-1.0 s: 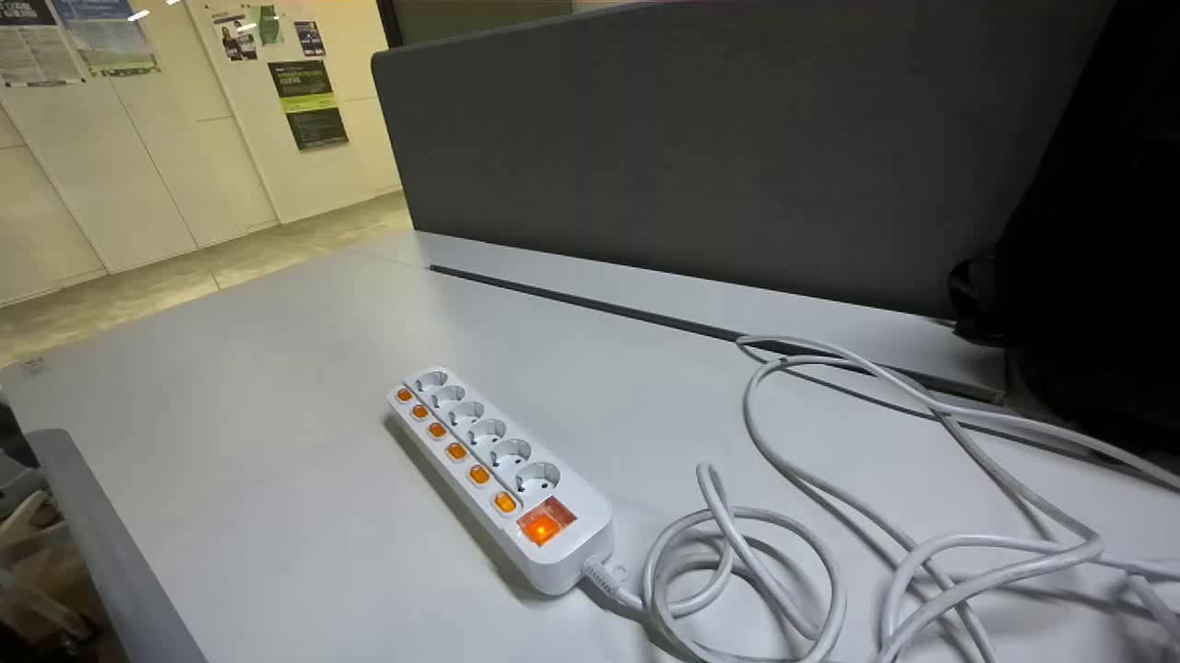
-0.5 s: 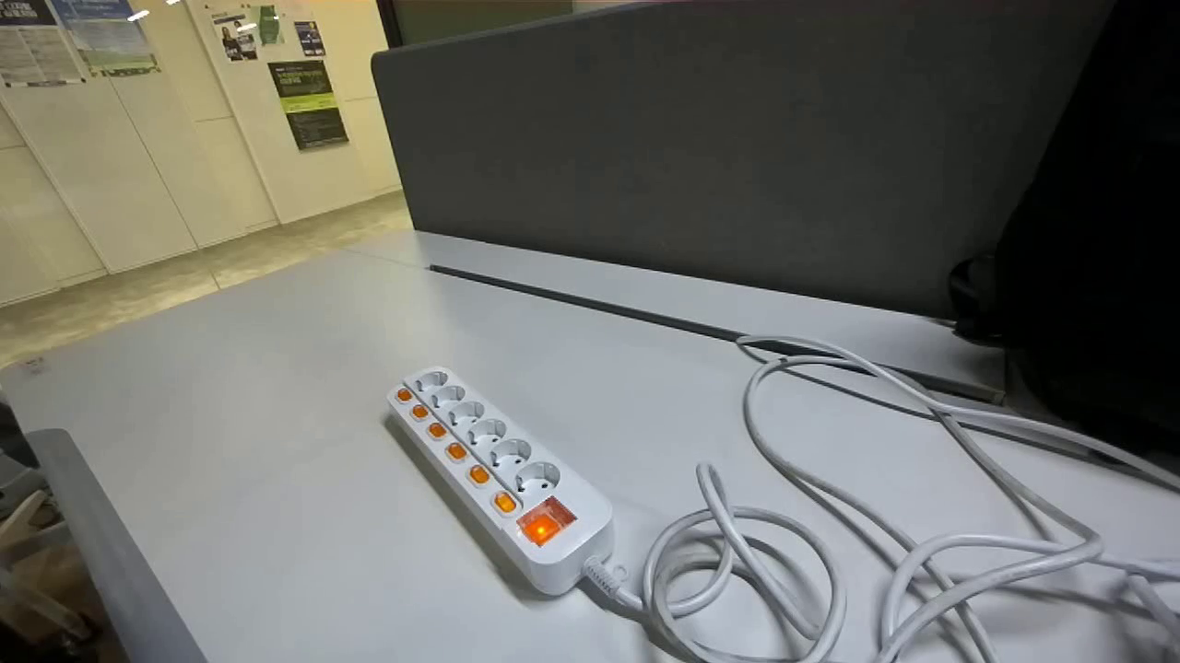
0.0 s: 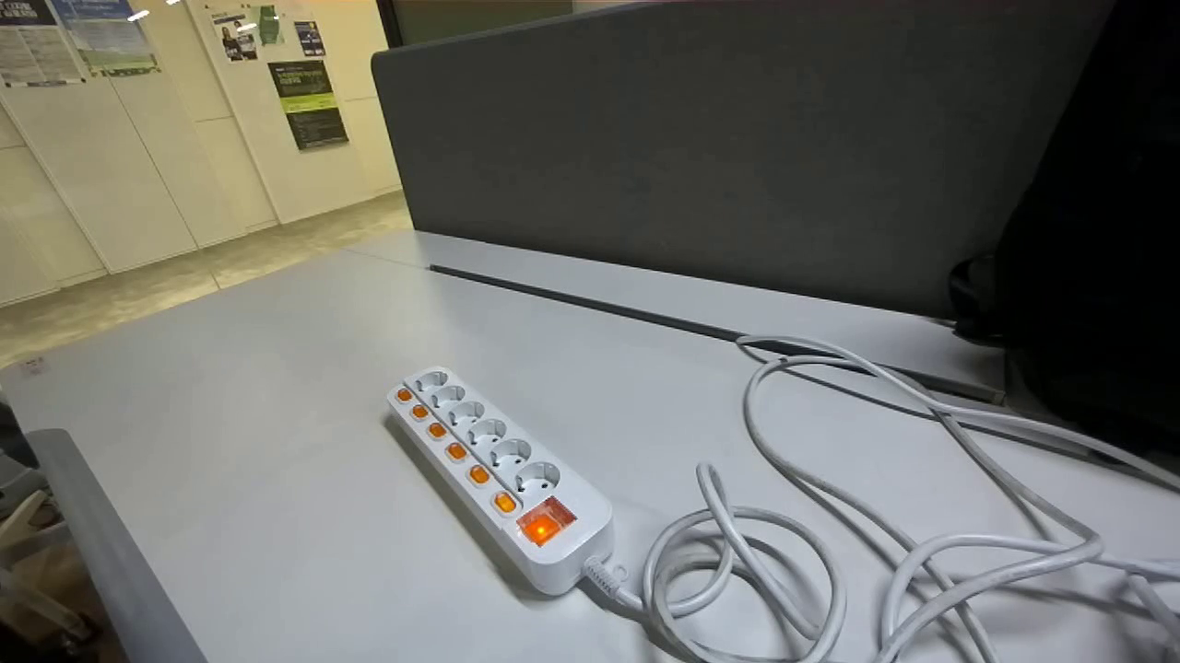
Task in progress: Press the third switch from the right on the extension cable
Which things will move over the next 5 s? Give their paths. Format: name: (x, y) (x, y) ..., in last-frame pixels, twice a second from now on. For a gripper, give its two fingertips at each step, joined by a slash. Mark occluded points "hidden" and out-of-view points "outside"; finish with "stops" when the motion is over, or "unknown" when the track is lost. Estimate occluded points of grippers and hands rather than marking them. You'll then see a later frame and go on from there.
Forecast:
black robot gripper: outside (85, 168)/(37, 194) (315, 339)/(264, 317) (351, 442)/(328, 424) (384, 416)/(375, 410) (389, 415)/(379, 410) (410, 428)/(401, 422) (432, 441)/(423, 434) (448, 442)/(440, 436) (455, 444)/(447, 438) (459, 447)/(452, 440)

